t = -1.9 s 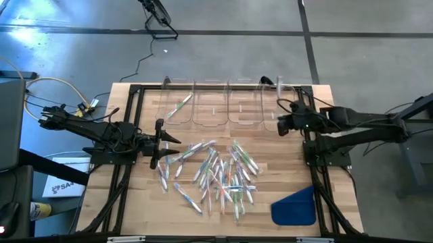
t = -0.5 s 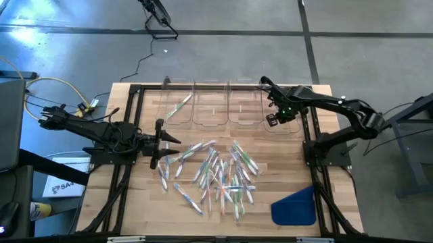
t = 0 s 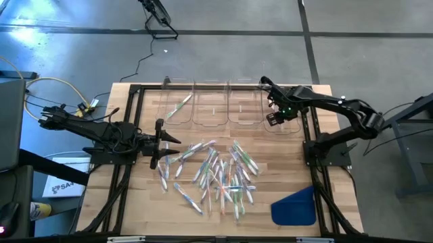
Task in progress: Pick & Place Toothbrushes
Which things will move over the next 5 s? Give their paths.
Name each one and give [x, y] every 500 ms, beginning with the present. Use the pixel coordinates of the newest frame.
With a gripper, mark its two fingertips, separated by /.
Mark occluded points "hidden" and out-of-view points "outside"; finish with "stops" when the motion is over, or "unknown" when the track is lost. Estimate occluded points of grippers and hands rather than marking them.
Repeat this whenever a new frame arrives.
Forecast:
robot's right gripper: [280, 122]/[285, 119] [271, 108]/[273, 107] [271, 110]/[271, 110] [278, 134]/[278, 134] [296, 135]/[296, 135] [295, 138]/[295, 138] [290, 131]/[290, 131] [284, 127]/[285, 127] [282, 128]/[282, 128] [266, 126]/[266, 126] [257, 132]/[257, 132]

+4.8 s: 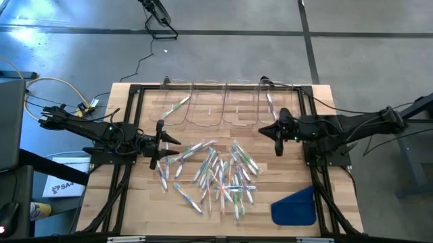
robot's right gripper: [258, 131]/[258, 131] [256, 133]/[257, 133] [249, 137]/[249, 137] [253, 132]/[253, 132] [250, 147]/[250, 146] [250, 152]/[250, 152] [251, 156]/[255, 151] [252, 157]/[255, 154] [253, 163]/[256, 159] stops

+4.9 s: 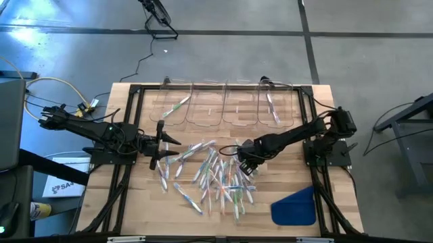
green wrapped toothbrush: [246, 156] [247, 150] [248, 144] [246, 134] [233, 128] [231, 129] stops
robot's left gripper: [182, 145]/[180, 153] [182, 145]/[180, 153] [181, 145]/[180, 153] [182, 139]/[181, 148] [191, 124]/[192, 134] [207, 111]/[207, 121] [213, 115]/[211, 124] [225, 120]/[223, 129] [228, 123]/[225, 132] [227, 128]/[227, 128] [225, 132]/[225, 132]
robot's right gripper: [251, 164]/[254, 161] [254, 163]/[254, 162] [258, 159]/[258, 158] [253, 145]/[254, 144] [237, 135]/[237, 135] [236, 136]/[236, 135] [232, 136]/[232, 136] [232, 137]/[232, 136] [232, 136]/[232, 135] [232, 135]/[233, 135] [231, 138]/[232, 131]

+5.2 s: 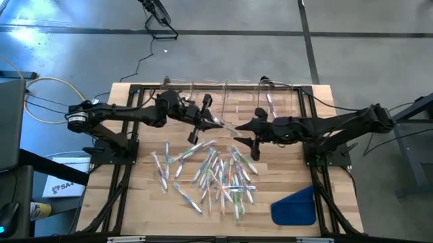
green wrapped toothbrush: [227, 127] [206, 110] [184, 92] [169, 89] [170, 97] [172, 106] [176, 112] stops
robot's left gripper: [224, 126]/[224, 126] [211, 106]/[211, 106] [185, 88]/[185, 88] [170, 91]/[170, 92] [171, 98]/[172, 99] [172, 99]/[173, 101] [172, 94]/[175, 100] [174, 93]/[177, 99] [176, 83]/[179, 92] [173, 99]/[175, 110] [184, 119]/[184, 130]
robot's right gripper: [235, 139]/[237, 130] [254, 138]/[255, 132] [257, 139]/[257, 139] [252, 144]/[252, 144] [251, 145]/[251, 145] [252, 146]/[252, 146] [252, 146]/[252, 146] [252, 146]/[252, 146] [251, 142]/[251, 142] [250, 139]/[250, 139] [248, 139]/[248, 139]

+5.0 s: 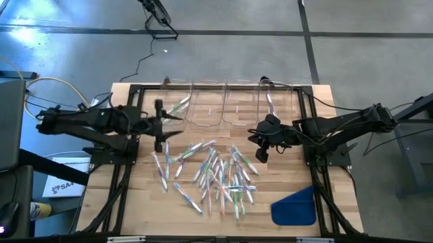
green wrapped toothbrush: [245, 160] [245, 160] [245, 160] [245, 160] [245, 160] [245, 160] [245, 160] [245, 160] [244, 159] [246, 150] [244, 143]
robot's left gripper: [184, 119]/[184, 130] [184, 135]/[182, 146] [184, 136]/[182, 147] [184, 136]/[182, 147] [183, 137]/[181, 148] [183, 137]/[181, 148] [183, 137]/[181, 148] [183, 137]/[181, 148] [183, 137]/[181, 148] [184, 135]/[182, 146] [185, 127]/[184, 139]
robot's right gripper: [248, 139]/[248, 139] [251, 142]/[251, 142] [252, 149]/[252, 149] [255, 156]/[257, 153] [254, 164]/[258, 158] [251, 169]/[255, 163] [251, 170]/[255, 165] [252, 170]/[255, 166] [254, 168]/[255, 168] [259, 162]/[259, 162] [251, 149]/[251, 148]

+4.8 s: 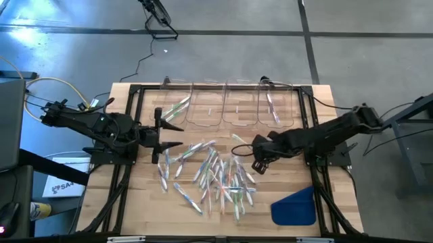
green wrapped toothbrush: [248, 145] [239, 140] [231, 135] [228, 135] [226, 135] [225, 134] [226, 133] [227, 134] [221, 117] [191, 92] [178, 93]
robot's left gripper: [185, 130]/[184, 142] [190, 122]/[191, 134] [207, 113]/[206, 125] [221, 115]/[219, 127] [226, 119]/[224, 130] [226, 120]/[224, 131] [226, 124]/[225, 125] [226, 126]/[226, 126] [221, 110]/[220, 111] [194, 88]/[194, 89] [175, 87]/[175, 87]
robot's right gripper: [257, 155]/[257, 154] [236, 146]/[236, 146] [232, 142]/[232, 141] [231, 141]/[232, 140] [229, 142]/[229, 141] [228, 140]/[228, 139] [228, 140]/[228, 139] [227, 140]/[228, 136] [235, 145]/[237, 135] [244, 146]/[245, 140] [243, 146]/[244, 141]

